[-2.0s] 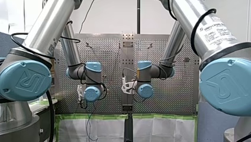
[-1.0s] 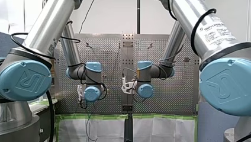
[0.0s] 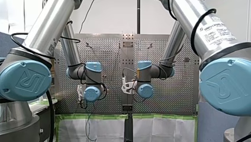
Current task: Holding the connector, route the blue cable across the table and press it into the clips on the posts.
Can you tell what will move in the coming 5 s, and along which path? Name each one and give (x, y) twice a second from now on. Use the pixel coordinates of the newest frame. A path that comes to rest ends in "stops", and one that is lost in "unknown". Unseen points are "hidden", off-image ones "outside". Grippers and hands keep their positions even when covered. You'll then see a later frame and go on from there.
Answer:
thin blue cable with connector: (93, 109) (93, 109) (93, 109) (93, 109) (94, 109) (94, 110) (94, 111) (93, 111) (91, 107) (90, 101) (88, 97)
robot's left gripper: (102, 86) (102, 86) (102, 86) (102, 86) (103, 87) (103, 87) (103, 87) (103, 87) (101, 83) (96, 74) (91, 65)
robot's right gripper: (134, 85) (134, 85) (134, 85) (134, 85) (134, 85) (134, 85) (131, 89) (132, 100) (127, 90) (121, 72) (118, 58)

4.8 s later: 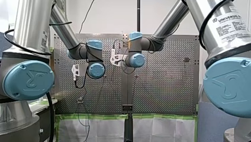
thin blue cable with connector: (89, 98) (86, 95) (85, 93) (83, 91) (81, 89) stops
robot's left gripper: (93, 68) (88, 61) (84, 54) (82, 52) (81, 46) (79, 46) (74, 44) (79, 44) (78, 44) (79, 45) (79, 49)
robot's right gripper: (119, 62) (118, 57) (113, 57) (111, 51) (108, 48) (107, 44) (106, 46) (106, 41) (106, 44) (108, 44) (109, 44)

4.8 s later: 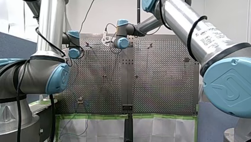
robot's left gripper: (80, 48) (78, 50) (75, 51) (79, 50) (79, 47) (85, 45) (91, 46) (94, 43) (95, 47) (94, 48) (94, 49)
robot's right gripper: (109, 44) (109, 44) (110, 45) (110, 48) (110, 49) (110, 50) (111, 50) (111, 50) (111, 51) stops

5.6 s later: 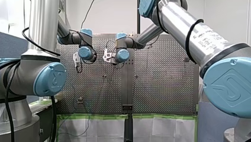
thin blue cable with connector: (82, 89) (84, 87) (84, 87) (85, 87) (85, 86) stops
robot's left gripper: (94, 57) (93, 71) (94, 71) (95, 78) (95, 78) (96, 76) (95, 80) (97, 77) (97, 75) stops
robot's right gripper: (112, 62) (113, 69) (114, 74) (115, 76) (117, 79) (117, 77) (117, 78) (117, 74) (118, 74) (121, 74) (123, 74)

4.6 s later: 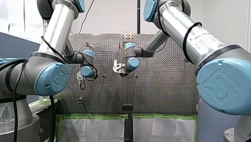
robot's left gripper: (96, 74) (97, 75) (96, 76) (98, 75) (103, 73) (112, 73) (114, 75) (114, 77) (115, 80) (115, 82) (115, 79)
robot's right gripper: (122, 74) (123, 74) (123, 74) (123, 74) (124, 75) (126, 75) stops

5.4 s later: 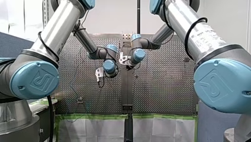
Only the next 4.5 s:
thin blue cable with connector: (88, 80) (89, 77) (91, 74) (92, 73) (93, 71) (94, 70) (95, 70) stops
robot's left gripper: (114, 74) (113, 65) (112, 56) (111, 44) (113, 42) (114, 46) (113, 44) (112, 47) (112, 48) (111, 46)
robot's right gripper: (128, 68) (132, 62) (131, 51) (131, 38) (131, 42) (131, 44) (134, 44) (137, 46) (137, 46) (140, 41)

